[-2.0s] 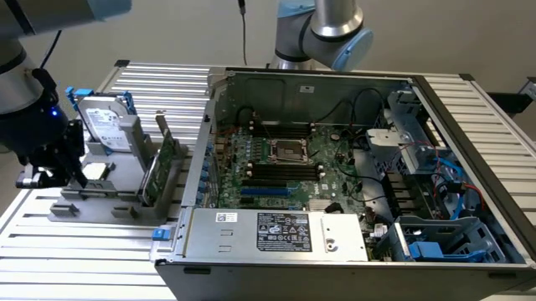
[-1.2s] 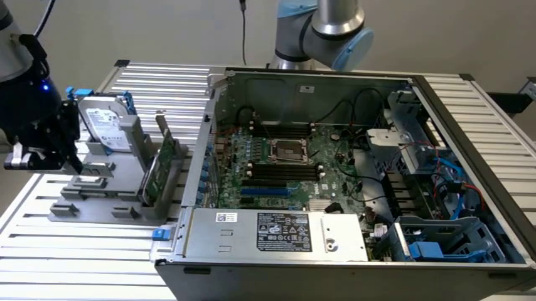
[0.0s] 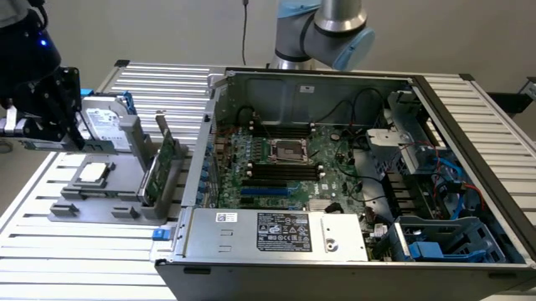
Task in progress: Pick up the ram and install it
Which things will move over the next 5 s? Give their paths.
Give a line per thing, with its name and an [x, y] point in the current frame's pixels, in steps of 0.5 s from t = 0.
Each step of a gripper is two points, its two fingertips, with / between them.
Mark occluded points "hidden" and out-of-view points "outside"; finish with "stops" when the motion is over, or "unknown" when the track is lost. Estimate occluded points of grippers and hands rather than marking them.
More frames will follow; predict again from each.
green RAM stick: [69, 145] [77, 138] [87, 130] [99, 122] [112, 116] [126, 112] [140, 108] [153, 106] [167, 105] [183, 103] [201, 102]
gripper: [77, 145]/[76, 148] [88, 138]/[87, 140] [99, 129]/[98, 132] [112, 122]/[111, 124] [126, 116]/[125, 119] [140, 112]/[139, 114] [154, 110]/[153, 112] [167, 108]/[166, 110] [180, 107]/[180, 109] [197, 105]/[196, 107] [214, 104]/[213, 106]

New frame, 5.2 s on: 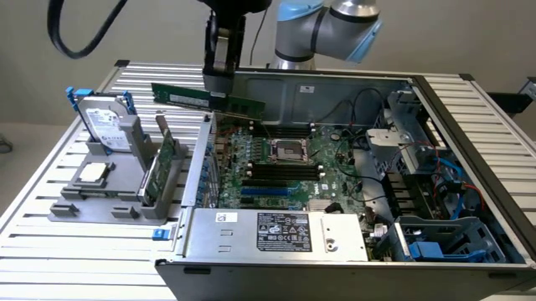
green RAM stick: [209, 101] [226, 101] [244, 100] [261, 100] [273, 99] [280, 98] [288, 96] [293, 94] [296, 92] stops
gripper: [221, 104]/[221, 106] [239, 103]/[239, 106] [257, 104]/[257, 106] [275, 104]/[275, 106] [283, 102]/[283, 104] [291, 101]/[291, 103] [298, 99]/[298, 101] [303, 96]/[304, 98] [304, 93]/[305, 95] stops

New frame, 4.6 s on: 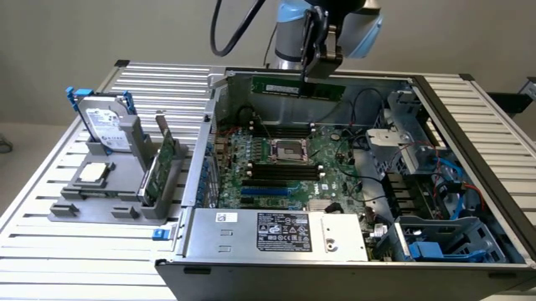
green RAM stick: [298, 89] [299, 89] [299, 89] [298, 90] [298, 92] [297, 92] [297, 92] [297, 92] [297, 92] [295, 96] [293, 103]
gripper: [305, 90]/[306, 92] [306, 90]/[306, 91] [306, 90]/[306, 91] [305, 90]/[305, 92] [304, 92]/[304, 93] [304, 93]/[304, 95] [304, 93]/[304, 95] [304, 93]/[304, 95] [304, 93]/[304, 95] [301, 97]/[301, 99] [299, 103]/[300, 105]

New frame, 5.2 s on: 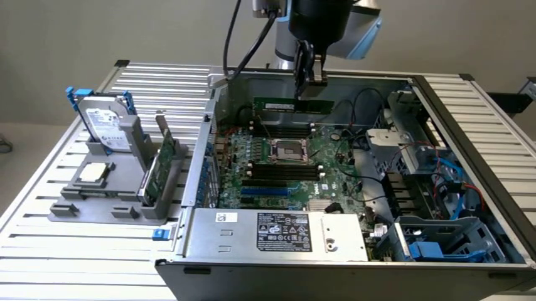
green RAM stick: [293, 106] [292, 114] [292, 120] [292, 126] [293, 131] [293, 135] [293, 139] [292, 142] [292, 146] [291, 149] [290, 151]
gripper: [299, 107]/[300, 108] [299, 114]/[300, 116] [300, 120]/[300, 122] [300, 126]/[300, 128] [300, 131]/[300, 133] [300, 135]/[301, 137] [300, 139]/[300, 140] [299, 142]/[299, 144] [298, 146]/[299, 147] [297, 149]/[298, 151] [296, 152]/[296, 154]

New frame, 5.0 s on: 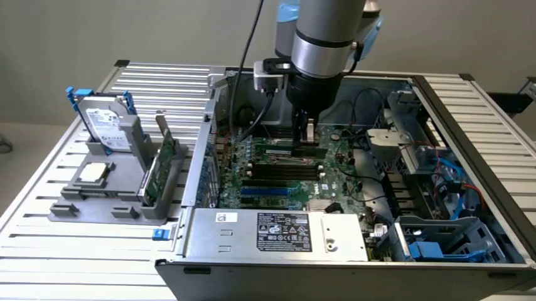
green RAM stick: [290, 151] [287, 155] [285, 158] [285, 161] [285, 163] [286, 166] stops
gripper: [296, 152]/[296, 154] [293, 155]/[293, 156] [291, 157]/[292, 159] [291, 160]/[291, 161] [292, 162]/[292, 164] [293, 164]/[293, 166] stops

